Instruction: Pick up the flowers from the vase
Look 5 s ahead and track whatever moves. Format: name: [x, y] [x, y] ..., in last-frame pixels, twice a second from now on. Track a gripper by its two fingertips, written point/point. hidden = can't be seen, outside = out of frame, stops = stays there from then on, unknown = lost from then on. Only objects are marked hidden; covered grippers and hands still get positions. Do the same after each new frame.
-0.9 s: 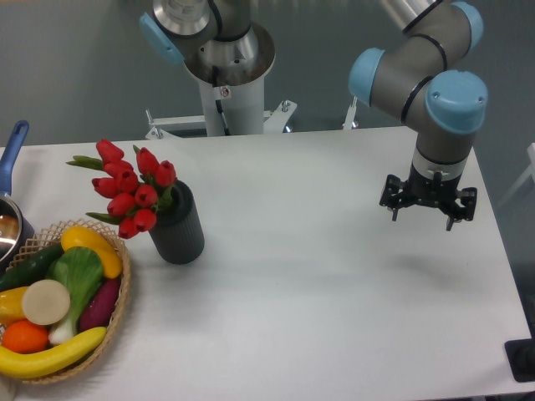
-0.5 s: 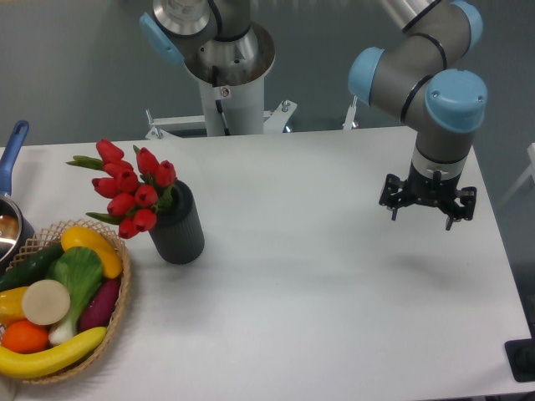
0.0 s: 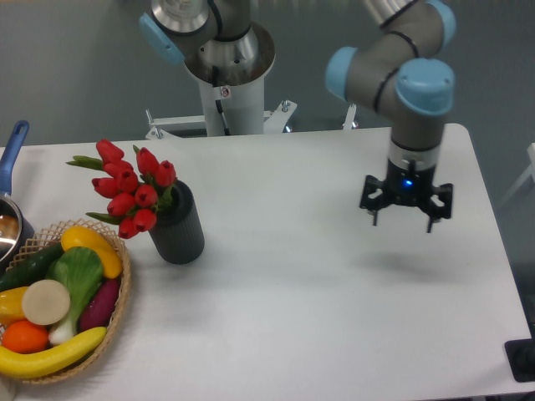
red tulip bouquet: [135, 190] [135, 190] [135, 190] [135, 190] [135, 190] [135, 192] [135, 193] [135, 192] [136, 180] [138, 169] [144, 161]
gripper: [427, 230]/[378, 224] [361, 230]/[313, 219] [281, 227]/[234, 204] [239, 204]/[198, 177] [197, 208]/[161, 177] [180, 209]/[148, 176] [161, 214]/[148, 198] [155, 205]/[155, 205] [144, 188]/[144, 188] [150, 183]/[150, 183] [150, 179]/[150, 179]

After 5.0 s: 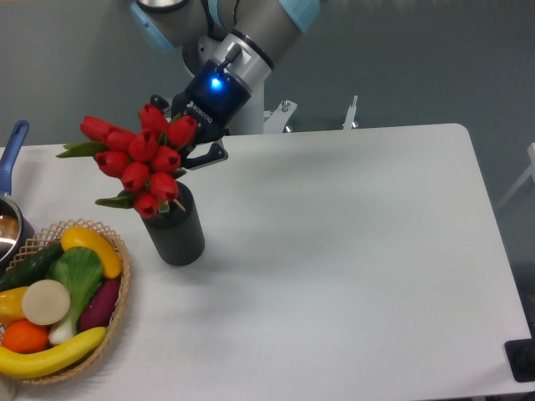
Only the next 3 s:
red tulip bouquet: [144, 161] [155, 151] [165, 141] [188, 143] [251, 187] [314, 231] [368, 268]
gripper: [150, 179]/[150, 179] [155, 169]/[155, 169] [166, 162]/[166, 162] [182, 155]/[182, 155] [238, 188]/[238, 188] [337, 230]/[337, 230] [372, 247]/[372, 247]

